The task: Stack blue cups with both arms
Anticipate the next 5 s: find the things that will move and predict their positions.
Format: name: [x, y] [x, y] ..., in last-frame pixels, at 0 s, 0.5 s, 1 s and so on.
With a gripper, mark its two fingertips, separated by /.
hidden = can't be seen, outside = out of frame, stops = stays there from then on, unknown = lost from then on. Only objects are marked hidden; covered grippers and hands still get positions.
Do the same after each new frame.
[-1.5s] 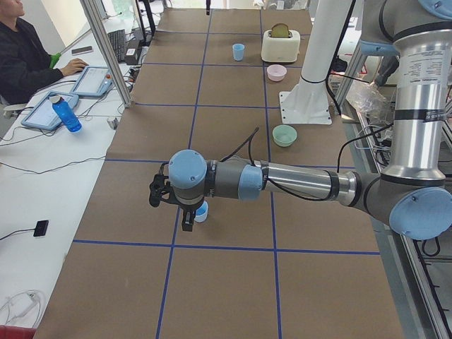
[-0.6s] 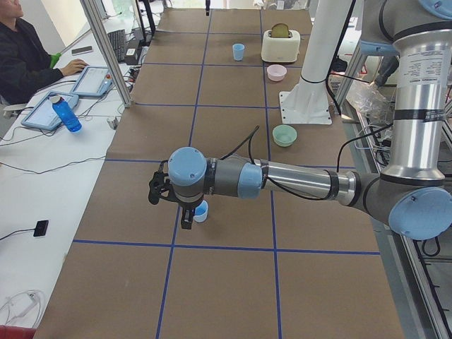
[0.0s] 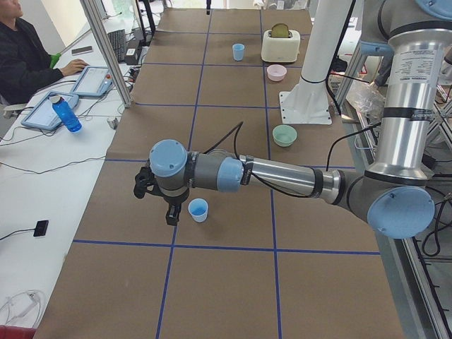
light blue cup: [198, 210] [198, 210] [198, 210] [198, 210] [198, 210] [198, 210] [198, 210] [198, 210] [197, 210] [194, 205] [189, 189]
robot's left gripper: [177, 219]/[183, 194] [169, 214]/[177, 191] [172, 215]/[180, 195] [179, 224]/[186, 204] [185, 228]/[192, 208] [187, 228]/[193, 208] [188, 228]/[194, 209] [189, 227]/[194, 211] [190, 224]/[193, 214] [190, 217]/[190, 217] [186, 205]/[187, 205]

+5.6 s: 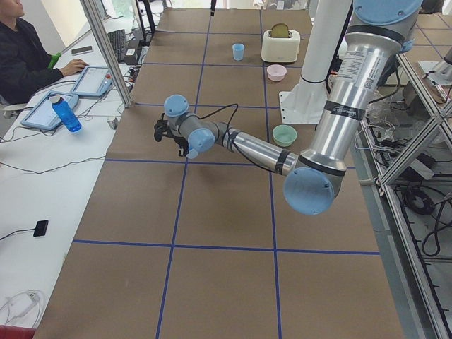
light blue cup: [190, 148] [195, 128] [201, 109] [204, 99] [205, 99] [206, 100] [206, 100] [206, 100] [206, 100] [206, 101] [210, 102]
robot's left gripper: [186, 154]/[186, 154] [196, 121]/[196, 121] [202, 105]/[202, 104] [204, 102]/[204, 101] [205, 102]/[205, 102] [205, 102]/[205, 102] [205, 103]/[205, 102] [205, 103]/[205, 103] [205, 103]/[205, 103] [205, 103]/[205, 103] [210, 105]/[210, 105]
robot's right gripper: [212, 15]/[213, 10] [225, 24]/[225, 19] [233, 38]/[233, 31] [234, 43]/[234, 36] [236, 45]/[235, 37] [237, 46]/[237, 39] [237, 46]/[237, 40] [237, 47]/[237, 41] [238, 47]/[237, 42] [237, 46]/[237, 45] [235, 47]/[235, 47]

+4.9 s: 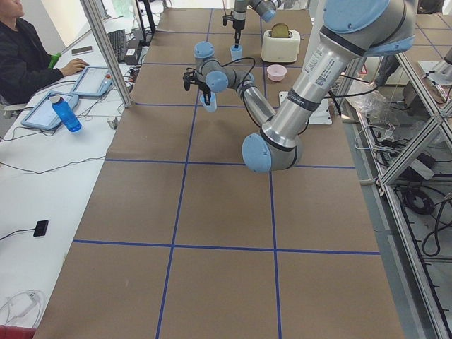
light blue cup: [208, 102] [214, 100] [220, 97] [221, 98] [222, 99] [223, 100] [224, 100] hidden hidden hidden hidden
light blue cup: [236, 54] hidden hidden hidden [219, 51] [219, 51] [219, 51] [218, 55] [217, 62] [216, 69] [216, 76]
robot's left gripper: [208, 105]/[208, 105] [217, 102]/[217, 102] [221, 99]/[221, 99] [221, 101]/[221, 101] [222, 102]/[222, 101] [224, 102]/[224, 102] [224, 103]/[224, 101] [224, 104]/[224, 92] [217, 111]/[218, 97] [203, 135]/[208, 120] [205, 152]/[211, 137]
robot's right gripper: [236, 47]/[236, 47] [231, 45]/[231, 45] [222, 45]/[222, 45] [220, 45]/[220, 45] [220, 45]/[220, 45] [220, 45]/[220, 45] [220, 45]/[220, 45] [219, 45]/[219, 45] [215, 48]/[216, 48] [217, 62]/[217, 62] [217, 72]/[218, 72]

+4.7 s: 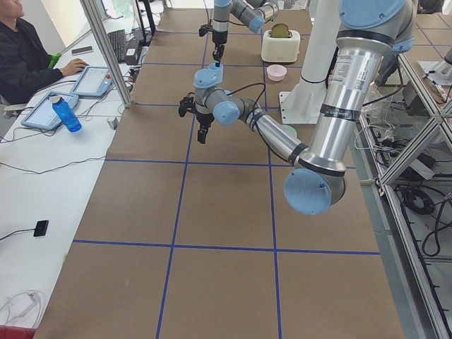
light blue cup: [215, 73] [217, 78] [220, 82] [223, 85] [225, 87] [225, 88] [225, 88] [225, 88] [224, 92] [225, 97] [225, 97]
robot's left gripper: [203, 146]/[209, 130] [205, 154]/[211, 139] [205, 155]/[212, 140] stops
robot's right gripper: [217, 68]/[217, 68] [220, 75]/[220, 75] [223, 78]/[224, 78] [225, 80]/[225, 80] [226, 81]/[226, 81] [227, 82]/[227, 81] [227, 82]/[227, 82] [226, 82]/[226, 81] [224, 81]/[225, 81] [222, 83]/[225, 78] [212, 74]/[216, 66]

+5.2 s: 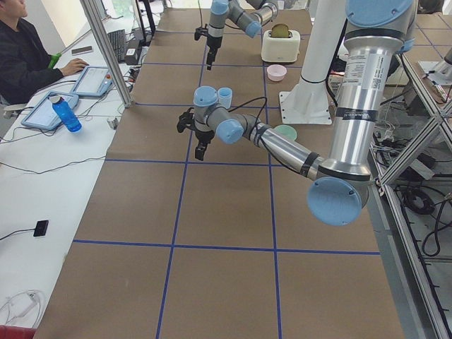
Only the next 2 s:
robot's left gripper: [198, 163]/[206, 147] [181, 195]/[192, 177] [173, 212]/[185, 192] stops
robot's right gripper: [204, 64]/[207, 56] [196, 38]/[196, 29] [192, 32]/[192, 25] [193, 14]/[193, 8] [193, 4]/outside

